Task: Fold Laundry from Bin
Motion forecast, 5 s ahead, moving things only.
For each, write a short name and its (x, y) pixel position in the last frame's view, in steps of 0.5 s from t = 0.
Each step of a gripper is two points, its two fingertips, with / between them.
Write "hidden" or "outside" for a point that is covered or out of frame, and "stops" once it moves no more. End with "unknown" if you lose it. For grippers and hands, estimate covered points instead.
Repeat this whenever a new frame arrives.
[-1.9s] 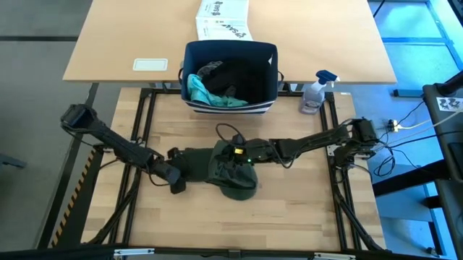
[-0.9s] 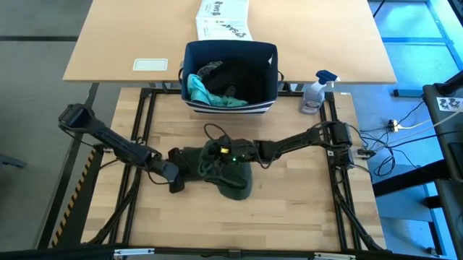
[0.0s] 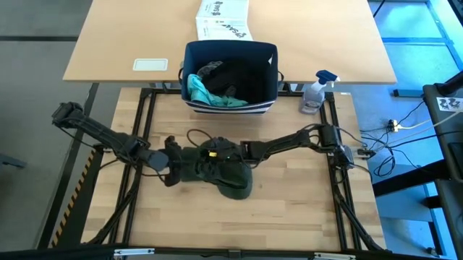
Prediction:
dark green shirt: (217, 169) (217, 169) (216, 168) (215, 168) (215, 168) (214, 168) (212, 169) (210, 169) (203, 172) stops
robot's left gripper: (192, 160)/(192, 165) (195, 162)/(196, 166) (189, 164)/(191, 168) (196, 152)/(197, 157) (213, 137)/(214, 143) (214, 141)/(215, 147) (213, 155)/(213, 155) (185, 172)/(185, 173) (185, 166)/(184, 167) (192, 159)/(192, 164) (190, 171)/(190, 174)
robot's right gripper: (196, 160)/(199, 154) (195, 159)/(198, 153) (199, 166)/(201, 159) (238, 161)/(241, 154) (240, 160)/(243, 153) (239, 158)/(242, 151) (239, 158)/(243, 151) (239, 157)/(243, 150) (240, 157)/(243, 150) (227, 158)/(230, 151) (222, 173)/(223, 166)

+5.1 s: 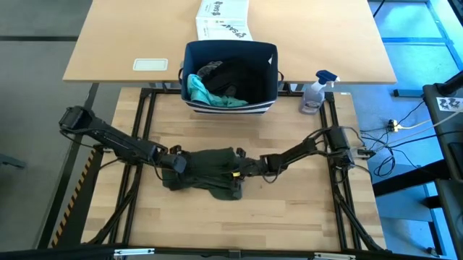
dark green shirt: (204, 172) (206, 172) (206, 172) (230, 175) (264, 173) (275, 171) (291, 166) (293, 163) (294, 160) (294, 157) (297, 152)
robot's left gripper: (188, 170)/(189, 174) (191, 170)/(191, 173) (183, 170)/(184, 174) (184, 170)/(184, 173) (195, 167)/(195, 171) (198, 167)/(199, 170) stops
robot's right gripper: (222, 173)/(224, 166) (220, 164)/(222, 157) (205, 168)/(207, 161) (236, 175)/(235, 167) (262, 170)/(262, 162) (265, 169)/(269, 163) (295, 165)/(294, 157) (294, 156)/(299, 150) (285, 154)/(290, 149) (290, 147)/(292, 140) (293, 145)/(297, 139)

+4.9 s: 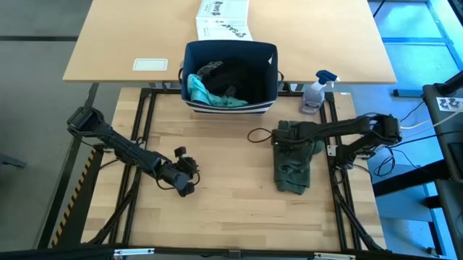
dark green shirt: (294, 155) (303, 145) stops
black t-shirt: (233, 79) (233, 79) (233, 79) (233, 79) (233, 79) (229, 76) (221, 68) (185, 63) (127, 91) (153, 124) (179, 158)
robot's left gripper: (199, 168)/(199, 171) (202, 162)/(203, 167) (210, 119)/(214, 127) (217, 78)/(221, 86) (213, 77)/(217, 83) (218, 72)/(218, 73) (205, 29)/(205, 29) outside (86, 19)/(86, 20) (217, 118)/(216, 119) (212, 186)/(212, 186)
robot's right gripper: (287, 149)/(291, 143) (284, 138)/(289, 133) (250, 161)/(253, 153) (246, 163)/(249, 155) (249, 167)/(251, 159) (250, 166)/(252, 158) stops

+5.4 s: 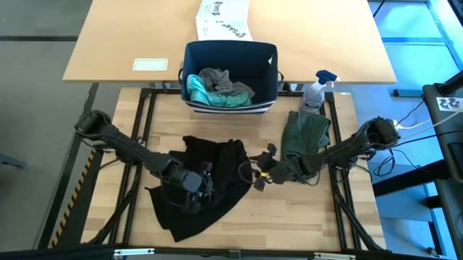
robot's left gripper: (216, 194)/(216, 195) (218, 189)/(217, 194) (199, 160)/(199, 167) (184, 144)/(186, 149) (187, 137)/(189, 143) (197, 148)/(197, 149) (219, 145)/(219, 145) (221, 128)/(221, 129) (222, 130)/(222, 131) (224, 150)/(224, 151) (235, 136)/(235, 137)
robot's right gripper: (244, 167)/(248, 158) (242, 173)/(245, 162) (242, 173)/(245, 162) (242, 173)/(245, 162) (242, 173)/(245, 162) (242, 173)/(245, 162) (234, 158)/(238, 146) (245, 166)/(248, 155) (248, 169)/(250, 158) (249, 167)/(249, 166) (255, 158)/(255, 158)

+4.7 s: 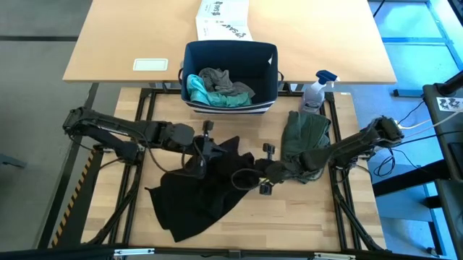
black t-shirt: (203, 188) (217, 180) (234, 174) (240, 173) (240, 174) (240, 174) (240, 173) (240, 173) (239, 172) (246, 173) (247, 177)
robot's left gripper: (228, 152)/(228, 153) (237, 122)/(237, 123) (239, 114)/(239, 115) (226, 125)/(226, 126) (220, 126)/(221, 130) (214, 150)/(214, 155) (197, 170)/(198, 175) (195, 168)/(197, 172) (197, 164)/(199, 168) (203, 159)/(205, 165) (214, 167)/(215, 173)
robot's right gripper: (249, 168)/(249, 167) (264, 148)/(264, 147) (280, 129)/(280, 129) (236, 177)/(236, 177) (220, 182)/(220, 175) (237, 174)/(236, 162) (223, 152)/(225, 141) (222, 153)/(223, 144) (230, 145)/(230, 144) (274, 141)/(274, 141) (280, 157)/(281, 156)

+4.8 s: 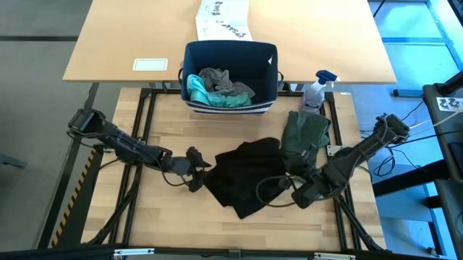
black t-shirt: (247, 176) (247, 178) (249, 180) (245, 173) (238, 165) (239, 163) (241, 154) (244, 137) (243, 142) (245, 135) (235, 154)
robot's left gripper: (212, 168)/(213, 174) (218, 172)/(218, 178) (225, 182)/(225, 183) (213, 156)/(213, 157) (201, 126)/(201, 127) (201, 142)/(201, 142) (190, 124)/(190, 124) (174, 98)/(174, 98) (183, 114)/(183, 114) (180, 108)/(180, 108) (176, 151)/(176, 152)
robot's right gripper: (279, 155)/(280, 154) (280, 157)/(280, 156) (280, 157)/(280, 156) (281, 148)/(282, 147) (285, 142)/(285, 141) (285, 145)/(285, 144) (297, 121)/(298, 120) (308, 110)/(309, 108) (294, 131)/(295, 130) (304, 109)/(305, 108) (284, 157)/(284, 156)

